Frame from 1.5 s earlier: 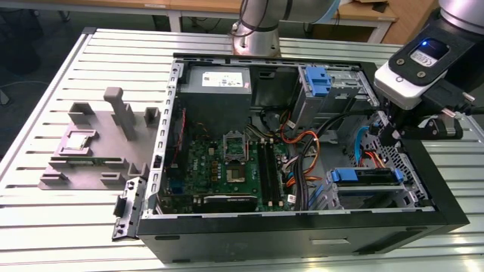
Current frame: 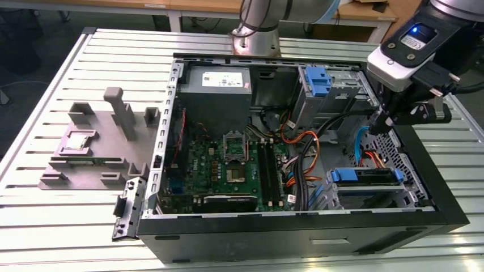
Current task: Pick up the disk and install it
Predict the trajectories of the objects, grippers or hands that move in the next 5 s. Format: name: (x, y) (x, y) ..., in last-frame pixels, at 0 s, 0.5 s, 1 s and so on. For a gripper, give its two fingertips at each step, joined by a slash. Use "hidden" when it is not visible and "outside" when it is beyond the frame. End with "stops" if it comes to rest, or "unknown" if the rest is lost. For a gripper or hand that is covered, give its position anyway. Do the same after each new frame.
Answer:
gripper: (382, 129)/(382, 129) (381, 128)/(381, 128) (380, 127)/(380, 127) (378, 125)/(378, 125) (376, 123)/(376, 123) stops

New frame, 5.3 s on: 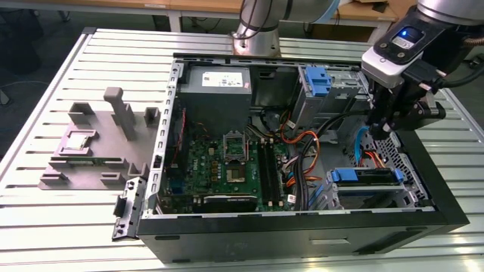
gripper: (380, 137)/(373, 125) (380, 140)/(372, 127) (379, 140)/(372, 128) (377, 136)/(375, 133) (376, 135)/(375, 134) (376, 137)/(376, 136) (378, 142)/(375, 138) (377, 144)/(375, 140) (378, 148)/(374, 141) (377, 147)/(375, 144) (377, 147)/(375, 145)

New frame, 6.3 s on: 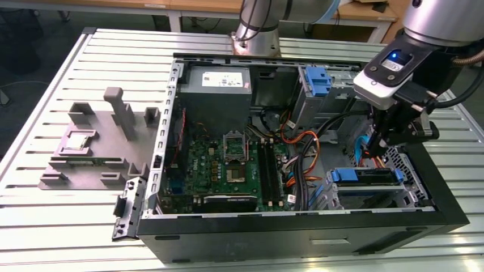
gripper: (378, 152)/(376, 150) (376, 153)/(375, 150) (375, 154)/(374, 151) (376, 157)/(374, 154) (374, 160)/(372, 157) (374, 162)/(373, 159) (375, 163)/(374, 160) stops

